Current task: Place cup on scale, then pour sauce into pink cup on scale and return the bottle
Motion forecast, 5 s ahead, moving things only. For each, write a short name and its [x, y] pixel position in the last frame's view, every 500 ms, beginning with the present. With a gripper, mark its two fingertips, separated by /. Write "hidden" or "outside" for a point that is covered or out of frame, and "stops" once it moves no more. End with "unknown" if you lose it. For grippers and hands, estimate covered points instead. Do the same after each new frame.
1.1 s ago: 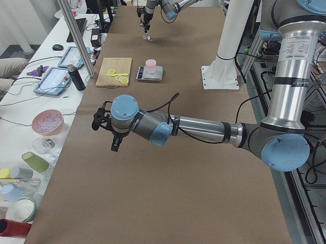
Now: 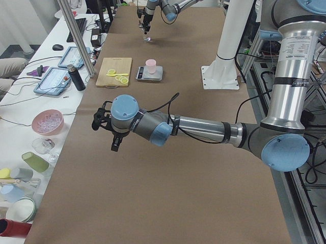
robot's right gripper: [146, 36]/[145, 31] [146, 35]/[145, 31] [146, 35]/[145, 31] [146, 35]/[145, 31] [146, 35]/[145, 31] [146, 35]/[145, 31] [147, 35]/[145, 31] [146, 35]/[145, 31] [147, 35]/[145, 31] [147, 35]/[145, 29] [154, 30]/[151, 24]

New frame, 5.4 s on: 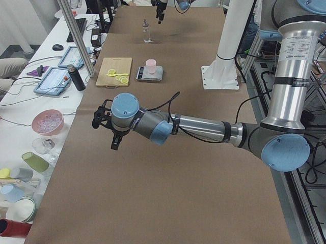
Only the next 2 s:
robot's left gripper: [116, 146]/[122, 128] [115, 146]/[121, 129] [113, 153]/[120, 135] [110, 166]/[118, 147] [111, 170]/[118, 151]
robot's right gripper: [160, 25]/[158, 20] [160, 12]/[160, 9] [158, 5]/[157, 1] [155, 2]/outside [153, 4]/outside

